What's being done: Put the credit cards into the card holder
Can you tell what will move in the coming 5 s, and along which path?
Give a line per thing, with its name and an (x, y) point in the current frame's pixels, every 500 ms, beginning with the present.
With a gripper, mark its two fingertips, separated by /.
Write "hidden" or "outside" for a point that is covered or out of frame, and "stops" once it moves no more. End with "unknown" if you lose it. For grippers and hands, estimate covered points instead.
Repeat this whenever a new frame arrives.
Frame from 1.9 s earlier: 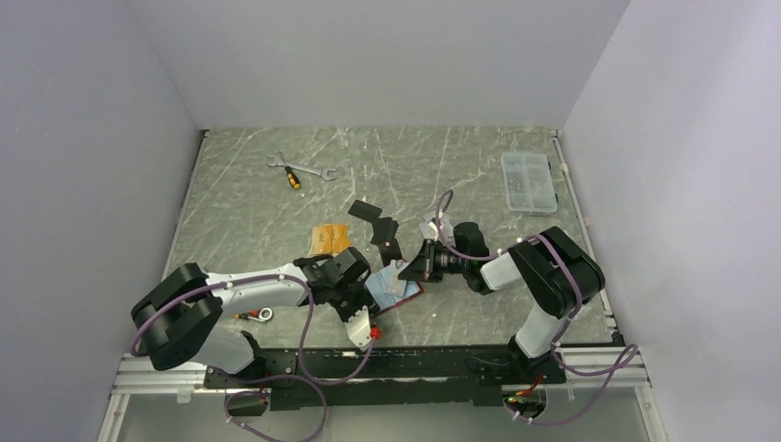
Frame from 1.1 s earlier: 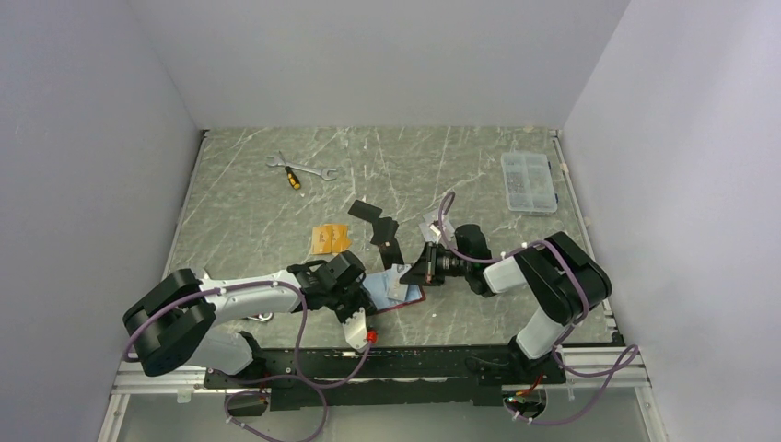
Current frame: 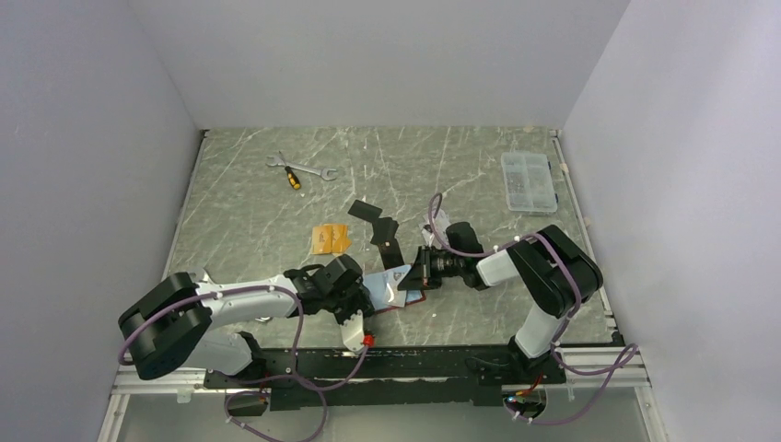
robot's right gripper: (398, 287)/(398, 288) (397, 287)/(398, 287) (397, 288)/(397, 288) (395, 289)/(395, 289) (393, 288)/(393, 288) (389, 288)/(393, 288) (386, 282)/(400, 283) (379, 286)/(398, 284) (377, 285)/(399, 284) (395, 276)/(409, 276) (406, 282)/(409, 283)

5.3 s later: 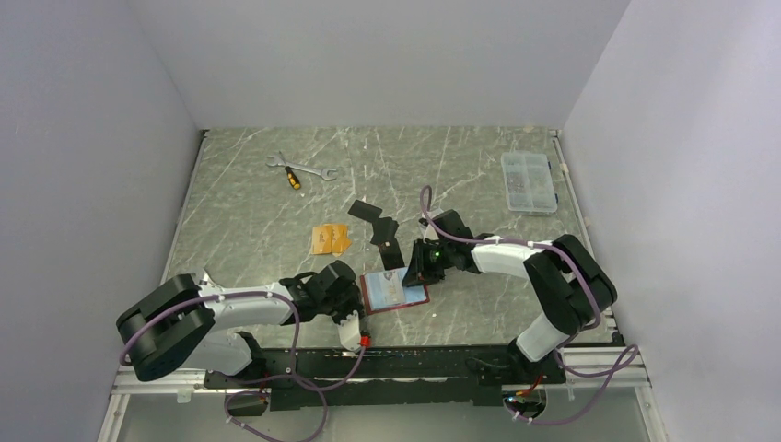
silver credit card: (392, 288) (388, 288) (377, 290) stops
robot's left gripper: (358, 290)/(358, 290) (359, 289)/(359, 289) (359, 289)/(359, 289) (357, 290)/(357, 290) (357, 290)/(357, 290) (361, 288)/(361, 288) (363, 285)/(363, 285) (370, 274)/(370, 274) (354, 285)/(354, 285) (367, 293)/(366, 294) (357, 259)/(357, 272)
robot's right gripper: (403, 283)/(406, 284) (396, 287)/(398, 287) (384, 288)/(385, 288) (382, 288)/(392, 289) (393, 285)/(393, 285) (387, 292)/(387, 292) (398, 280)/(401, 280) (400, 288)/(400, 288) stops

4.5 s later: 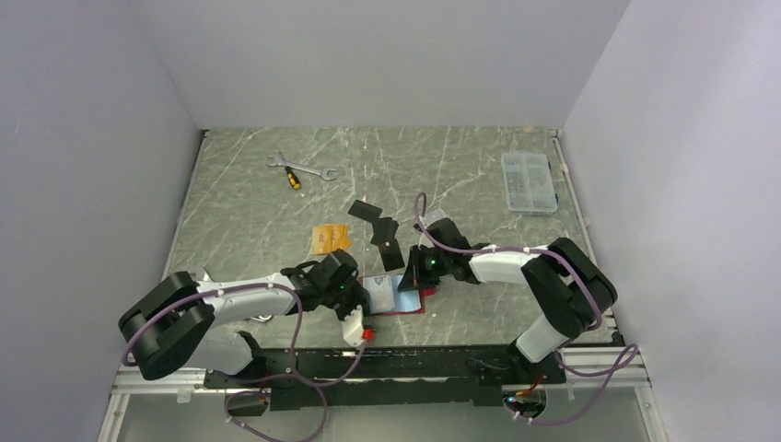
robot's left gripper: (368, 293)/(366, 295) (353, 264)/(353, 278) (350, 286)/(363, 297) (361, 272)/(377, 279) (368, 276)/(383, 280) (375, 274)/(387, 278) (360, 262)/(370, 280) (357, 262)/(364, 287) (362, 269)/(366, 297) (359, 257)/(366, 283) (343, 245)/(351, 263)
robot's right gripper: (400, 288)/(400, 288) (401, 288)/(402, 288) (402, 288)/(402, 288) (402, 288)/(402, 288) (401, 289)/(401, 289) (396, 286)/(401, 288) (416, 272)/(438, 275) (422, 291)/(442, 295) (426, 285)/(427, 285) (425, 271)/(425, 271) (397, 278)/(397, 278)

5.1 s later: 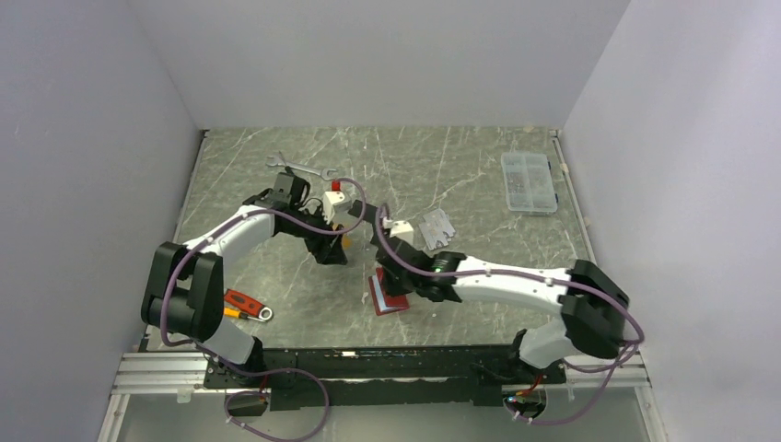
red card holder: (389, 291) (391, 291) (392, 291) (392, 291) (394, 293) (393, 295) (388, 295) (399, 267) (420, 259) (422, 278) (410, 282)
robot's left gripper: (338, 244)/(347, 261) (328, 241)/(337, 258) (327, 239)/(335, 255) (365, 254)/(366, 264) (382, 270)/(382, 274) (386, 279)/(385, 283) (385, 279)/(385, 280) (356, 226)/(358, 232) (312, 209)/(318, 220) (288, 220)/(293, 228) (255, 213)/(278, 241)
robot's right gripper: (384, 283)/(385, 283) (357, 302)/(382, 292) (386, 278)/(405, 274) (401, 292)/(420, 294) (402, 287)/(416, 293) (400, 286)/(409, 293) (391, 292)/(396, 298) (399, 274)/(399, 274) (428, 265)/(429, 265) (415, 279)/(415, 278) (375, 292)/(398, 282)

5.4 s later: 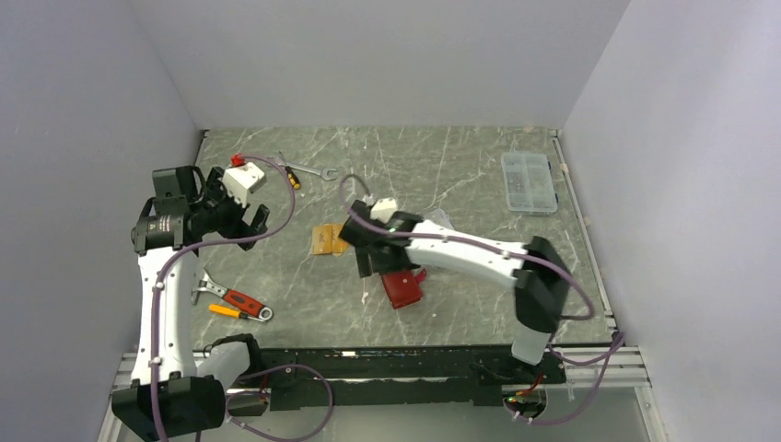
robot's left gripper: (239, 203)/(267, 228) (272, 214)/(292, 243) (358, 280)/(345, 315) (388, 289)/(364, 313) (404, 289)/(382, 309) (395, 275)/(382, 303) (389, 283)/(378, 311) (390, 281)/(381, 310) (395, 300)/(391, 309) stops
robot's right gripper: (373, 269)/(407, 263) (411, 248)/(445, 249) (417, 267)/(438, 268) (414, 271)/(426, 273) (415, 285)/(423, 286) (412, 287)/(423, 289) (410, 269)/(426, 272) (411, 275)/(425, 278) (417, 285)/(428, 289) (416, 270)/(424, 272) (424, 274)/(428, 275)

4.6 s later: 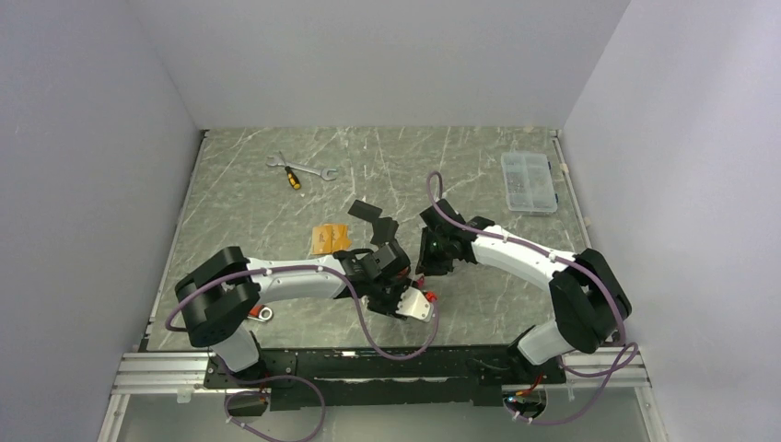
robot's right gripper: (418, 271)/(425, 272) (424, 274)/(427, 274) (428, 282)/(429, 282) (424, 280)/(424, 281) (423, 280)/(428, 282) (422, 284)/(427, 286) (424, 286)/(424, 286) (412, 279)/(412, 279) (405, 282)/(405, 282) (399, 280)/(399, 280) (396, 282)/(397, 282)

